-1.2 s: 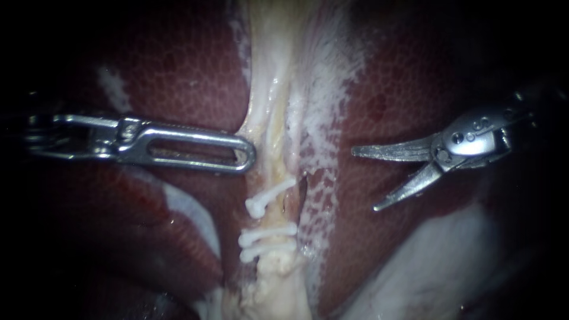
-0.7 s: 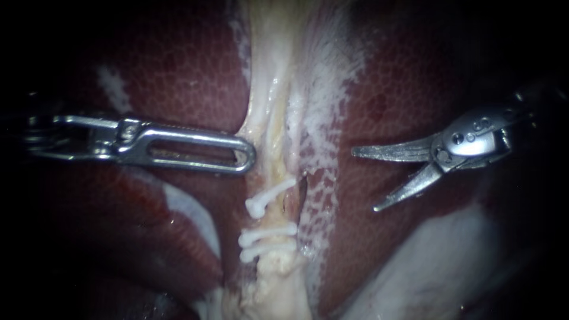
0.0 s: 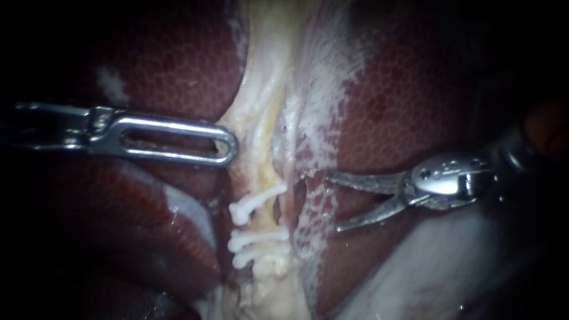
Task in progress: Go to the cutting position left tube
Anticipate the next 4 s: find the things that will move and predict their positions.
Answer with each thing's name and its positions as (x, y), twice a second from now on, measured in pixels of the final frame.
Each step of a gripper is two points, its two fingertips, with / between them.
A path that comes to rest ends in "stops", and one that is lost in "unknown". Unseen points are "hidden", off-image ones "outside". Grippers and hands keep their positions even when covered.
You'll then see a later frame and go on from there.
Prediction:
left gripper: (237, 147)/(235, 150) (233, 146)/(230, 149) (228, 145)/(225, 148) stops
right gripper: (327, 177)/(337, 230) (307, 185)/(318, 235) (287, 192)/(299, 240) (268, 200)/(280, 245) (263, 206)/(269, 251) (258, 212)/(257, 256) (253, 218)/(246, 258) (244, 226)/(234, 245) (238, 230)/(228, 237)

